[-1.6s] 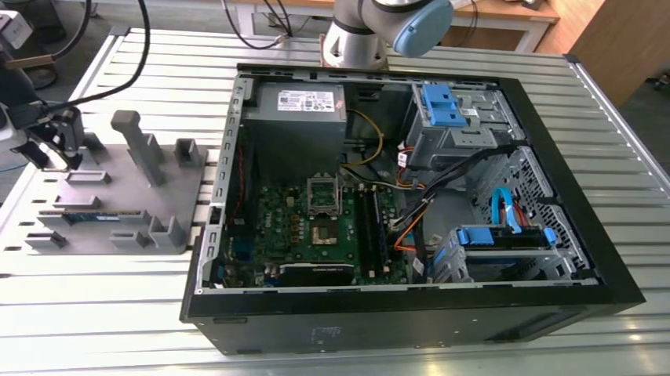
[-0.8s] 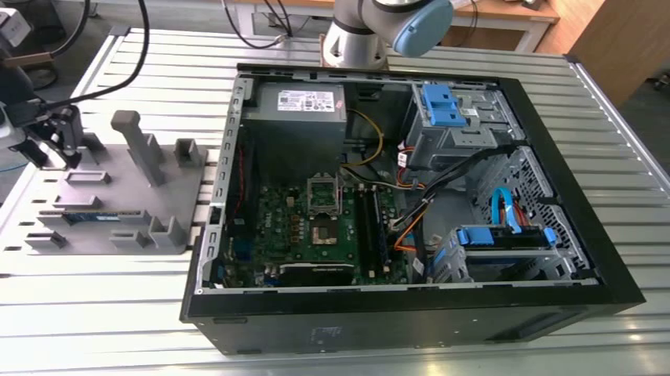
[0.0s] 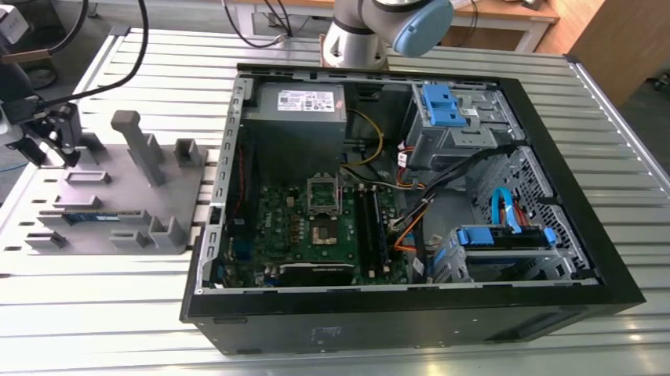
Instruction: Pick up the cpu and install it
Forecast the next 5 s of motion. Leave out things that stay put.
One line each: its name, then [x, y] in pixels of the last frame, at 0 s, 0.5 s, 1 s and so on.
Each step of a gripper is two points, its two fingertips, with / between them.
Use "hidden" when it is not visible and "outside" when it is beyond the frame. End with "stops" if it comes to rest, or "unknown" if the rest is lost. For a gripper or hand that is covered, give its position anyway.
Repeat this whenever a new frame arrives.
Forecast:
square CPU chip: [53, 165] [53, 164] [52, 163] [51, 162] [50, 161] [48, 160] [47, 158] [45, 156] [44, 154] [42, 151] [39, 148]
gripper: [77, 173]/[49, 173] [77, 172]/[48, 173] [76, 171]/[47, 172] [75, 170]/[46, 170] [74, 169]/[45, 169] [73, 168]/[44, 168] [71, 166]/[43, 167] [70, 164]/[41, 165] [68, 162]/[38, 162] [65, 159]/[36, 160] [63, 157]/[33, 157]

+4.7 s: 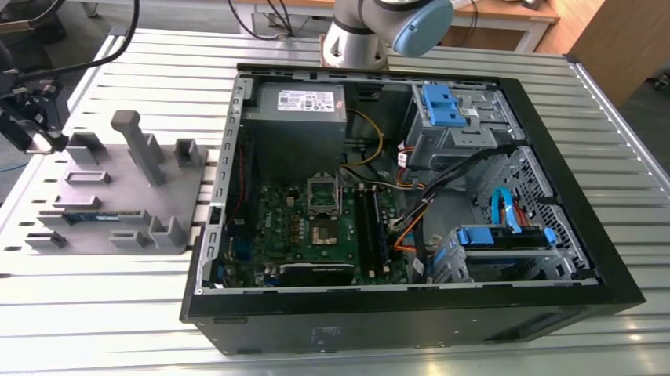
square CPU chip: [41, 150] [38, 147] [36, 144] [34, 142] [32, 140] [30, 139] [29, 137] [28, 136] [27, 134] stops
gripper: [65, 158]/[35, 159] [62, 156]/[32, 156] [60, 153]/[30, 154] [58, 151]/[28, 151] [57, 149]/[26, 150] [56, 148]/[25, 148] [55, 147]/[24, 147] [54, 146]/[23, 146] [53, 144]/[21, 145] stops

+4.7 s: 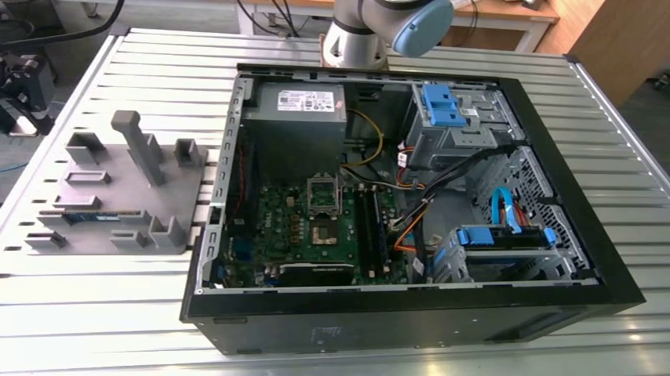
square CPU chip: [25, 133] [24, 131] [23, 130] [21, 129] [20, 128] [20, 127] [19, 126] [18, 125] stops
gripper: [51, 142]/[19, 142] [49, 141]/[18, 141] [48, 139]/[17, 140] [47, 138]/[15, 138] [46, 137]/[14, 137] [45, 136]/[13, 136] [44, 135]/[12, 135] [43, 134]/[11, 134] stops

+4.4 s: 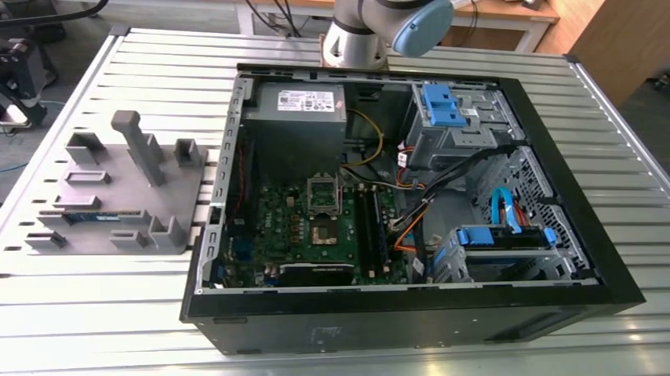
square CPU chip: [17, 122] [15, 121] [14, 120] [13, 118] [12, 117] [10, 115] [9, 114] [7, 113] stops
gripper: [42, 132]/[9, 132] [41, 131]/[8, 131] [40, 129]/[7, 130] [39, 128]/[6, 128] [38, 127]/[5, 127] [37, 126]/[3, 126] [35, 124]/[2, 124] [34, 123]/[1, 123] [33, 121]/outside stops

